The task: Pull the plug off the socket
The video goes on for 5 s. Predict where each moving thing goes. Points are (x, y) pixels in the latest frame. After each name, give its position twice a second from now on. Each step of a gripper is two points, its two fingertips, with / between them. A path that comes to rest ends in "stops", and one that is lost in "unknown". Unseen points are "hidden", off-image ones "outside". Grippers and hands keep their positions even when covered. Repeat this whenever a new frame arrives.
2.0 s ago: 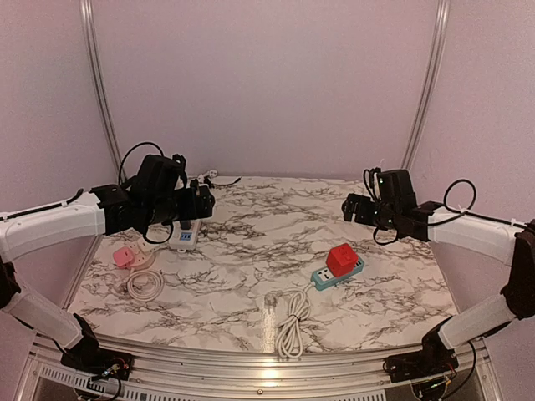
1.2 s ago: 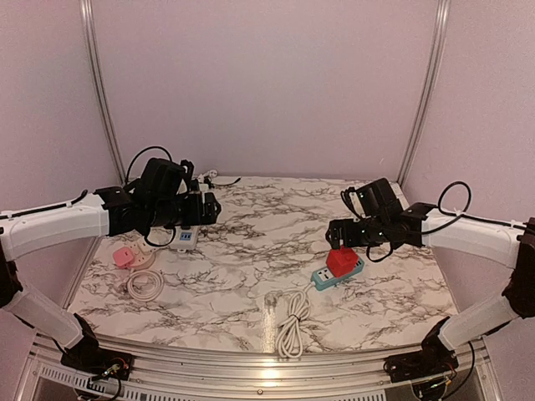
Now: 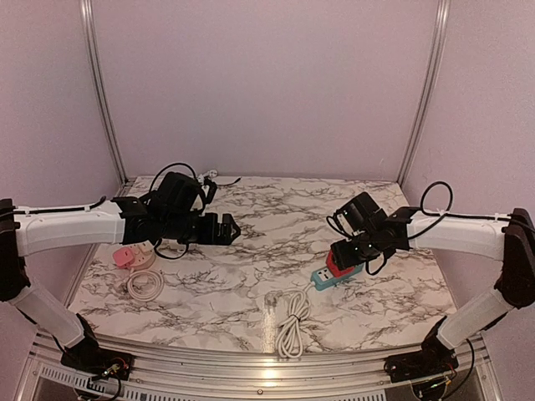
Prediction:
red cube adapter: (341, 261) (317, 256) (298, 254) (298, 254) (298, 254) (298, 254) (298, 254) (296, 243) (305, 230) (347, 200) (356, 196)
teal power strip: (337, 273) (314, 268) (294, 265) (294, 265) (294, 265) (294, 265) (294, 265) (294, 265) (293, 262) stops
robot's left gripper: (210, 232)/(240, 232) (220, 236)/(249, 236) (253, 247)/(261, 244) (277, 254)/(277, 254) (280, 263)/(280, 263) (281, 265)/(281, 265) (280, 265)/(280, 265) (279, 265)/(279, 265) (279, 263)/(279, 263) (279, 246)/(279, 246) (265, 240)/(265, 240)
robot's right gripper: (332, 260)/(352, 254) (307, 255)/(325, 249) (288, 252)/(308, 247) (283, 256)/(309, 250) (288, 258)/(310, 252) (289, 259)/(309, 253) (289, 259)/(309, 253) (288, 249)/(308, 244) (296, 234)/(317, 230) (343, 200)/(360, 206) (352, 195)/(364, 204)

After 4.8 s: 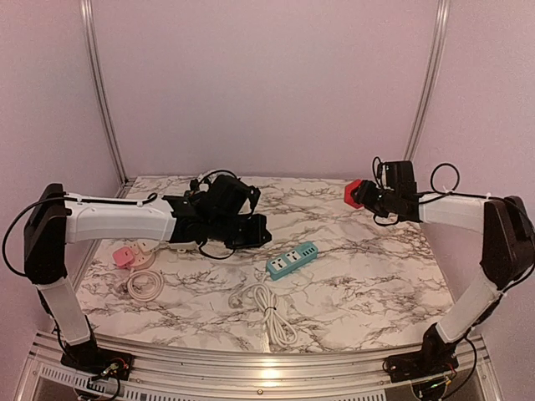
red cube adapter: (355, 194) (357, 200) (361, 207) (366, 213) (368, 215) hidden hidden hidden hidden hidden hidden
white power strip: (190, 218) (190, 218) (190, 218) (190, 218) (190, 218) (190, 218) (190, 218) (190, 218) (190, 218) (193, 220) (205, 230)
black adapter with thin cable: (194, 185) (194, 185) (194, 185) (194, 185) (194, 185) hidden (194, 185) (194, 185) (194, 185) (198, 187) (212, 196)
small dark gray charger: hidden hidden hidden hidden hidden hidden (186, 222) (186, 222) (186, 222) (189, 224) (199, 235)
dark green cube adapter: (192, 202) hidden hidden hidden (192, 202) hidden (192, 202) (192, 202) (192, 203) (195, 205) (207, 214)
robot's left gripper: (269, 238)/(269, 238) (259, 240)/(259, 240) (259, 241)/(259, 241) (259, 242)/(259, 242) (257, 245)/(257, 245) (228, 240)/(228, 240) (180, 188)/(187, 185) (175, 185)/(199, 180) (181, 195)/(206, 190) (193, 197)/(217, 192) (206, 205)/(231, 203)
robot's right gripper: (352, 193)/(366, 201) (355, 197)/(365, 207) (355, 206)/(364, 216) (362, 207)/(375, 223) (373, 202)/(390, 216) (329, 219)/(352, 224) (304, 234)/(329, 235) (308, 231)/(333, 232) (314, 234)/(340, 234) stops

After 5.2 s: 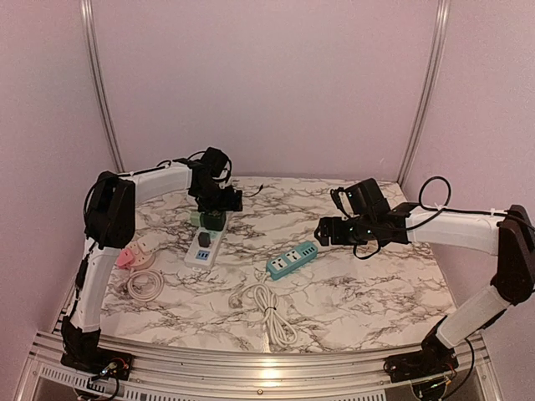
teal power strip: (292, 260) (293, 260) (296, 261) (296, 261) (296, 261) (296, 261) (296, 261) (296, 261) (305, 260) (320, 258) (321, 258)
white power strip: (210, 235) (245, 270) (251, 276) (252, 277) (252, 277) (252, 277) (252, 277) (252, 277) (271, 279) (297, 279) (296, 278)
black adapter with thin cable: (218, 200) (260, 230) (270, 239) (270, 239) (270, 239) (270, 239) (270, 239) (270, 239) (277, 238) (289, 239) (289, 240)
small dark gray charger: (204, 240) (237, 274) (242, 285) (242, 285) (242, 285) (242, 285) (242, 285) (242, 285) (270, 290) (301, 292) (301, 292)
dark green cube adapter: (213, 219) (251, 250) (260, 260) (260, 261) (260, 261) (260, 261) (260, 261) (260, 261) (277, 262) (299, 262) (299, 262)
robot's left gripper: (216, 211)/(242, 210) (256, 240)/(284, 245) (264, 245)/(292, 250) (250, 229)/(267, 232) (258, 251)/(262, 252) (262, 255)/(264, 255) (236, 240)/(244, 240) (209, 283)/(212, 283) (245, 301)/(248, 301) (285, 291)/(288, 292) (259, 234)/(262, 233)
robot's right gripper: (315, 234)/(341, 234) (319, 239)/(346, 238) (322, 239)/(349, 238) (305, 228)/(331, 224) (278, 227)/(302, 220) (269, 223)/(291, 219) (269, 234)/(292, 233) (273, 231)/(296, 230) (286, 233)/(310, 232) (292, 230)/(315, 229) (281, 233)/(300, 231)

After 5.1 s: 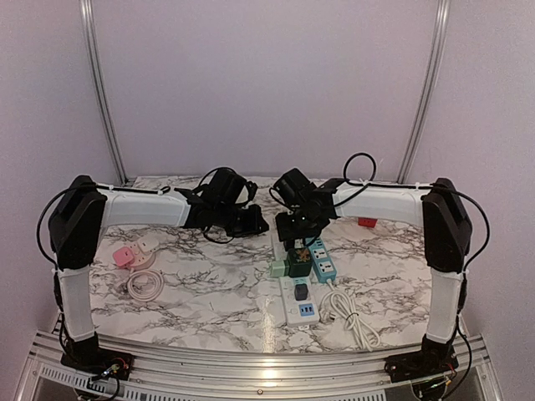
black adapter with thin cable: (289, 240) (289, 240) (289, 240) (289, 240) (289, 240) (289, 240) (291, 240) (294, 237) (299, 226) (317, 215) (352, 221)
robot's left gripper: (266, 229)/(268, 229) (280, 236)/(280, 236) (281, 236)/(281, 236) (280, 235)/(280, 235) (280, 236)/(280, 236) (280, 235)/(280, 235) (281, 237)/(281, 237) (283, 237)/(283, 237) (283, 237)/(283, 237) (281, 236)/(281, 236) (275, 222)/(275, 222)
robot's right gripper: (280, 235)/(298, 232) (284, 237)/(298, 235) (284, 238)/(296, 237) (286, 238)/(293, 237) (287, 237)/(294, 236) (288, 236)/(295, 236) (289, 237)/(297, 236) (290, 238)/(297, 236) (294, 221)/(302, 221) (316, 208)/(324, 208) (347, 216)/(353, 218)

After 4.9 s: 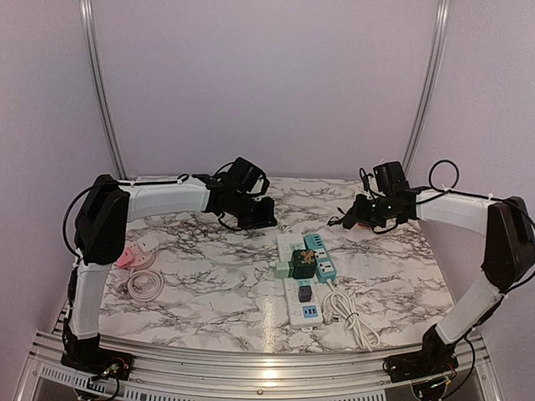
black adapter with thin cable: (351, 219) (356, 236) (357, 244) (357, 248) (357, 253) stops
robot's left gripper: (275, 224)/(275, 224) (267, 225)/(267, 225) (269, 229)/(269, 229) (269, 232)/(269, 232) (268, 235)/(268, 235) (265, 242)/(265, 242) (258, 264)/(268, 261) (264, 263)/(277, 256) (262, 266)/(276, 258) (275, 245)/(286, 241) (284, 242)/(288, 241)
robot's right gripper: (347, 214)/(353, 216) (356, 234)/(361, 237) (355, 237)/(360, 239) (356, 244)/(361, 247) (358, 244)/(369, 249) (351, 236)/(366, 240) (316, 247)/(331, 247) (310, 252)/(324, 251) (307, 252)/(326, 248) (311, 251)/(331, 242) (311, 264)/(327, 258)

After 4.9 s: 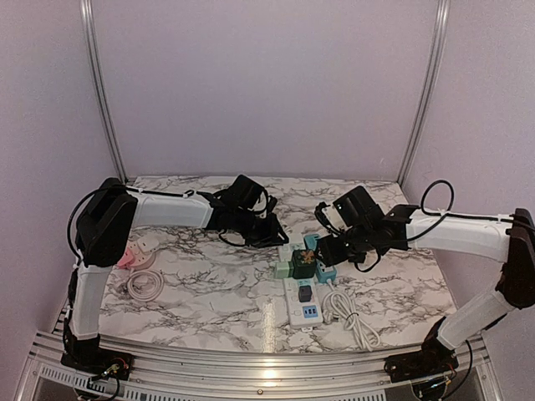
small dark gray charger: (305, 293) (305, 293) (305, 293) (305, 293) (305, 293) (306, 292) (310, 292) (309, 291) (309, 289) (316, 282) (343, 262)
robot's left gripper: (282, 243)/(287, 241) (287, 247)/(290, 246) (287, 251)/(290, 250) (286, 252)/(289, 251) (288, 251)/(290, 250) stops
robot's right gripper: (315, 255)/(331, 249) (301, 295)/(319, 290) (295, 295)/(312, 292) (298, 293)/(310, 291) (299, 291)/(309, 289) (300, 289)/(310, 288) (305, 288)/(314, 287) (304, 288)/(313, 286) (306, 287)/(315, 286) (307, 282)/(316, 280) (333, 261)/(342, 261)

